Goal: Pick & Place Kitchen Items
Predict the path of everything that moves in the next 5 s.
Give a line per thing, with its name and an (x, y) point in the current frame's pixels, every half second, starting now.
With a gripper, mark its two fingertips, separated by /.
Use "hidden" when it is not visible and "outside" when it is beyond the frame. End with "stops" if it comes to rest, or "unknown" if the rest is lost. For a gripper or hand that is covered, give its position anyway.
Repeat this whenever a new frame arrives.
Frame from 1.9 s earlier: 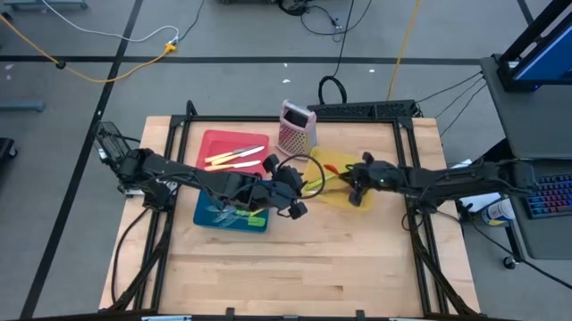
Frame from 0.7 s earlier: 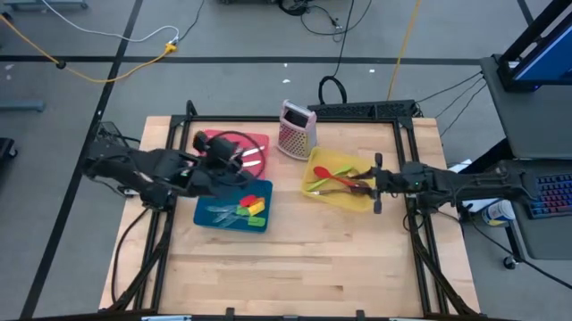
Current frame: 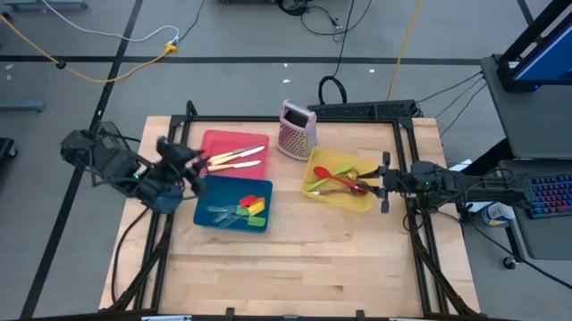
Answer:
robot's left gripper: (207, 149)/(212, 155) (242, 192)/(242, 200) (233, 167)/(234, 174) (231, 175)/(232, 181) (229, 176)/(230, 183) stops

